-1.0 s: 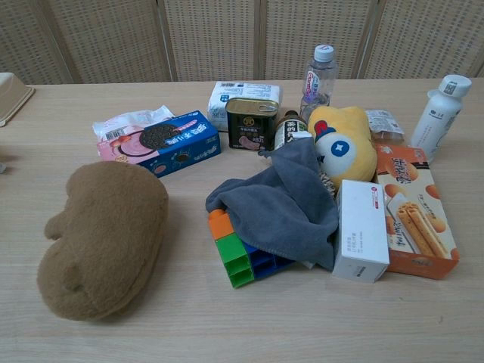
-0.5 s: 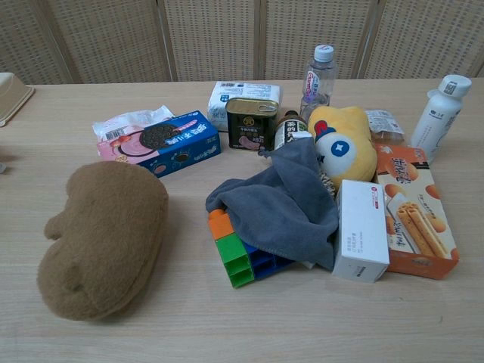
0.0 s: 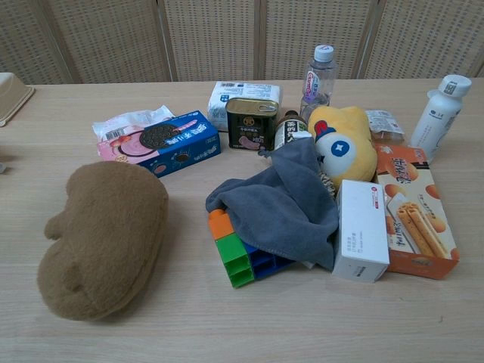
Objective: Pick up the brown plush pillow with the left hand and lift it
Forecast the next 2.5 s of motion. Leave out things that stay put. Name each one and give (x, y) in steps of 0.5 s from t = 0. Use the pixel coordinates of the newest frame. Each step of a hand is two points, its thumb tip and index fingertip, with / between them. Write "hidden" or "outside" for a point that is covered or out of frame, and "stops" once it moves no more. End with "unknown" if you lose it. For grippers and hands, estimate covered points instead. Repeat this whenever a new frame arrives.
brown plush pillow: (105, 239) (105, 239) (118, 243) (109, 226) (77, 114) (74, 0)
left robot hand: outside (27, 208)/(111, 135) (78, 222)/(172, 169) (65, 216)/(141, 168) (29, 147)/(86, 81) outside

